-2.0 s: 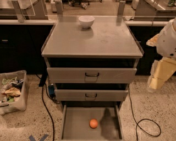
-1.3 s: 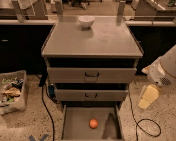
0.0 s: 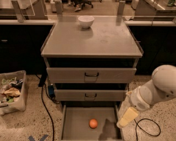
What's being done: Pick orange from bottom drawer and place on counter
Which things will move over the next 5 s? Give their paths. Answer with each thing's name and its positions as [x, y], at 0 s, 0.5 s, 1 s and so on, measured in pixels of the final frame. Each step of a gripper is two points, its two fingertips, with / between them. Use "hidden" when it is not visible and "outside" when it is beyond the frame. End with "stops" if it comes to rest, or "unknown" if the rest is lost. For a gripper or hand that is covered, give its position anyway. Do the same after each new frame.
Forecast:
robot gripper with yellow fingers: [119, 126]/[127, 94] [110, 129]/[120, 100] [107, 131]/[118, 103] [102, 136]/[115, 112] [98, 140]/[112, 121] [93, 140]/[107, 124] [91, 140]/[105, 128] [90, 140]/[101, 127] [89, 137]/[100, 125] [87, 134]/[101, 122] [86, 131]/[101, 119]

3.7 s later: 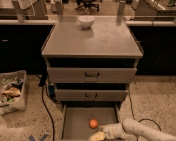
robot gripper with yellow fingers: [90, 140]/[100, 127] [88, 136]/[100, 124] [87, 133]/[101, 121] [85, 131]/[101, 118] [85, 130]/[101, 117] [84, 131]/[100, 119] [82, 134]/[98, 120] [80, 135]/[96, 122] [79, 135]/[95, 121] [80, 134]/[96, 121] [81, 131]/[97, 120]

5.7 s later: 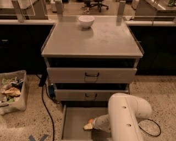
orange: [92, 123] [92, 123] [93, 124] [93, 124] [93, 124] [93, 122] [93, 116] [97, 109] [100, 109] [103, 109] [107, 108]
robot gripper with yellow fingers: [84, 128]/[95, 120] [86, 128]/[95, 121] [88, 127]/[95, 121] [89, 127]/[96, 121] [89, 127]/[96, 121] [89, 125]/[96, 120] [90, 119]/[96, 114] [94, 111]/[99, 107] [97, 112]/[102, 107] [99, 112]/[104, 108] [103, 111]/[108, 107]

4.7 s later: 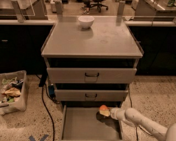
orange: [104, 110] [108, 108] [109, 101] [109, 97] [109, 98] [110, 98] [110, 97] [109, 95] [109, 87] [111, 73] [113, 54]
robot gripper with yellow fingers: [100, 112]/[105, 108] [105, 110]/[109, 106] [106, 102]/[110, 100] [107, 98]/[110, 96] [107, 98]/[110, 97] [108, 98]/[110, 97] [108, 98]/[110, 97] [107, 96]/[109, 94] [107, 88]/[109, 87] [109, 73]/[111, 73] [112, 53]/[113, 55]

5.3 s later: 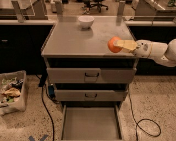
orange: [115, 45] [114, 42] [111, 34] [114, 26] [108, 24] [101, 22] [97, 22] [95, 28] [92, 34] [89, 42] [88, 46]
robot gripper with yellow fingers: [114, 43]/[115, 46] [113, 40]/[114, 43] [110, 32]/[111, 35] [113, 25]/[114, 28] [106, 24]/[108, 26] [98, 23]/[101, 23] [95, 24]/[98, 23] [92, 29]/[95, 29] [89, 35]/[92, 34] [86, 43]/[89, 41] [85, 46]/[88, 44]

